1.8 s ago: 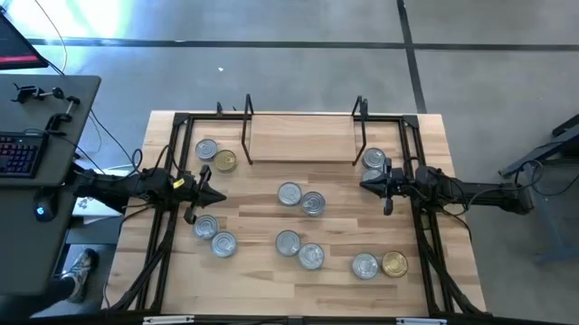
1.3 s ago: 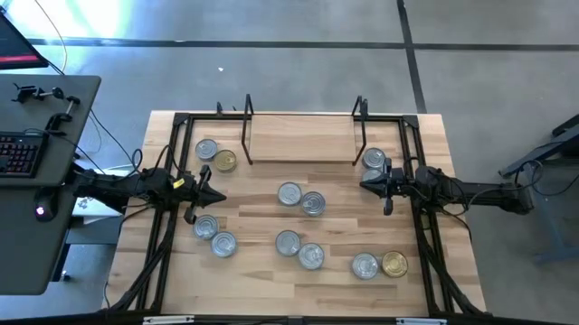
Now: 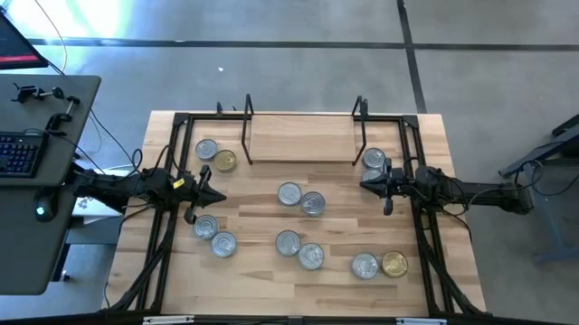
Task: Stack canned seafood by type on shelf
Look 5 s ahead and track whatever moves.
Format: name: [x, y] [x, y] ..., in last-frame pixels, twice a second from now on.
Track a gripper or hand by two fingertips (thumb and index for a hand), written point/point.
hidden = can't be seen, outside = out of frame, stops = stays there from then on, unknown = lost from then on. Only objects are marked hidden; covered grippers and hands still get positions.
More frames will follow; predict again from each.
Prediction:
silver can with light blue label: [372, 179] [372, 179] [372, 179] [372, 179] [371, 181] [367, 185] [358, 193] [358, 194] [357, 193] [349, 191] [341, 192]
robot's left gripper: [226, 198]/[226, 198] [226, 198]/[226, 198] [226, 197]/[226, 197] [225, 196]/[225, 196] [224, 184]/[224, 184] [225, 183]/[225, 184] [229, 184]/[229, 184] [238, 186]/[238, 186] stops
robot's right gripper: [360, 184]/[360, 184] [360, 184]/[360, 184] [360, 181]/[360, 181] [359, 182]/[362, 176] [363, 181]/[368, 175] [364, 186]/[370, 180] [344, 201]/[348, 193] [356, 206]/[358, 196] [356, 205]/[357, 198] [347, 205]/[347, 205] [338, 200]/[338, 200]

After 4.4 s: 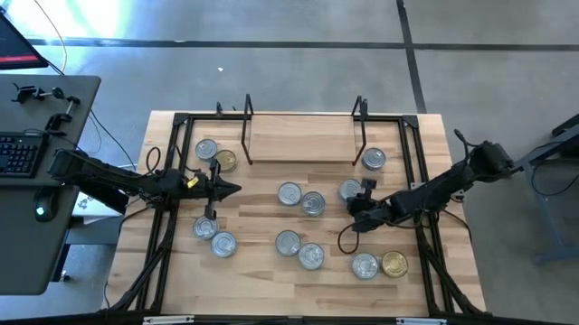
silver can with light blue label: [350, 190] [343, 192] [336, 193] [333, 193] [338, 191] [341, 190] [339, 190] [338, 190] [335, 175] [331, 151] [336, 133]
robot's right gripper: [350, 202]/[350, 202] [339, 202]/[339, 202] [335, 200]/[335, 200] [330, 187]/[330, 187] [330, 190]/[331, 188] [344, 205]/[345, 194] [343, 201]/[343, 197] [340, 200]/[340, 200] [334, 186]/[334, 186] [328, 158]/[328, 158] [335, 139]/[335, 139]

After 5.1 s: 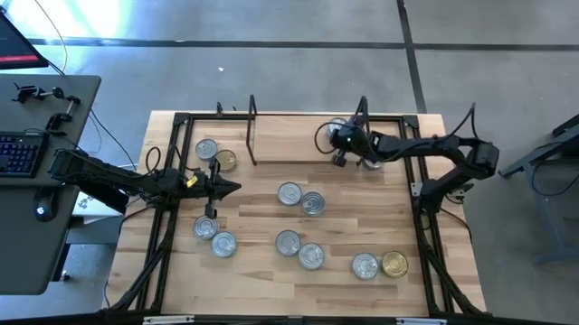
robot's left gripper: [241, 186]/[241, 186] [241, 186]/[241, 186] [241, 186]/[241, 186] [241, 186]/[241, 186] [245, 195]/[245, 195] [272, 207]/[272, 207] [287, 200]/[287, 200] [288, 206]/[287, 214] [288, 200]/[287, 207] [286, 199]/[286, 200] [286, 205]/[286, 205]
robot's right gripper: [335, 136]/[335, 136] [340, 135]/[340, 135] [342, 126]/[347, 120] [312, 153]/[315, 143] [317, 221]/[318, 216] [328, 235]/[328, 231] [324, 231]/[325, 225] [319, 233]/[321, 221] stops

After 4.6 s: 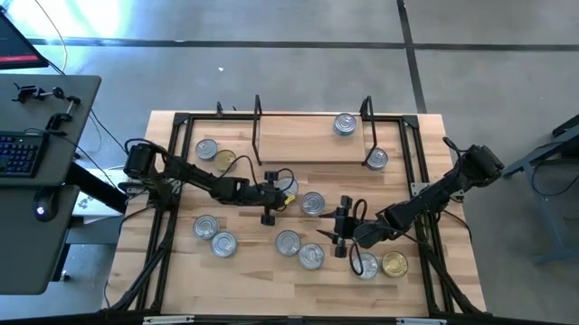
silver can: [287, 189] [294, 184] [300, 178] [307, 168] [316, 138] [318, 131] [318, 131] [318, 130] [316, 128] stops
human hand: outside outside outside outside [280, 323]/[291, 315] outside [277, 320]/[289, 311] [267, 311]/[280, 298] [266, 307]/[280, 293] [266, 305]/[280, 292] outside
robot's left gripper: [285, 200]/[285, 200] [287, 207]/[287, 207] [290, 207]/[290, 207] [313, 168]/[313, 168] [320, 131]/[320, 131] [319, 132]/[319, 132] [315, 122]/[315, 122] [310, 127]/[310, 127] [307, 123]/[307, 123] [306, 122]/[306, 122] [308, 117]/[308, 117]
robot's right gripper: [317, 229]/[318, 217] [317, 231]/[319, 219] [326, 230]/[329, 218] [326, 230]/[329, 217] [328, 226]/[332, 214] [328, 224]/[332, 212] [326, 217]/[330, 205] stops

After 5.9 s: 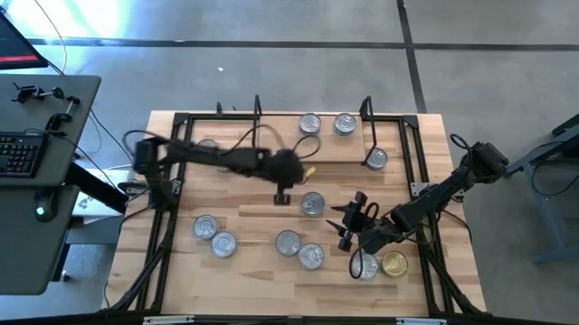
gold can: [225, 161] [225, 161] [225, 161] [225, 161] [226, 160] [229, 164] [239, 187] [262, 203] [280, 209] [287, 211] [291, 212]
robot's left gripper: [296, 182]/[296, 182] [277, 202]/[277, 202] [241, 188]/[241, 188] [228, 170]/[234, 175] [229, 159]/[234, 169] [231, 166]/[232, 170] [241, 195]/[241, 195] [266, 215]/[266, 216] [289, 221]/[289, 221] [296, 218]/[296, 218] [286, 220]/[285, 224]
robot's right gripper: [327, 220]/[331, 209] [323, 216]/[327, 204] [316, 213]/[318, 201] [315, 213]/[317, 201] [314, 212]/[317, 201] [314, 212]/[317, 201] [317, 222]/[319, 210] [322, 224]/[325, 211] [322, 224]/[325, 211] [316, 228]/[316, 216] [307, 226]/[305, 214]

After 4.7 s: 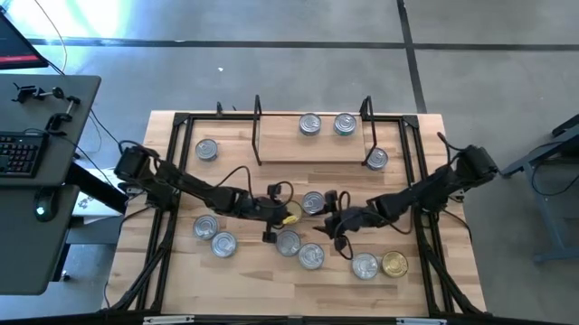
gold can: [290, 212] [292, 209] [293, 202] [292, 202] [292, 201] [291, 200] [292, 201] [293, 203] [290, 187] [286, 161] [281, 135]
robot's left gripper: [292, 216]/[292, 216] [287, 216]/[285, 222] [292, 213]/[292, 213] [297, 206]/[297, 206] [297, 203]/[297, 203] [294, 197]/[292, 206] [295, 195]/[292, 208] [293, 196]/[291, 207] [290, 188]/[289, 195] [289, 141]/[289, 148] [281, 129]/[281, 137]
robot's right gripper: [313, 227]/[311, 216] [308, 228]/[306, 216] [307, 221]/[305, 209] [304, 214]/[301, 201] [298, 207]/[298, 197] [294, 206]/[295, 199] [297, 205]/[297, 198] [294, 203]/[294, 196] [307, 205]/[309, 192] [333, 214]/[337, 202] [333, 209]/[338, 198]

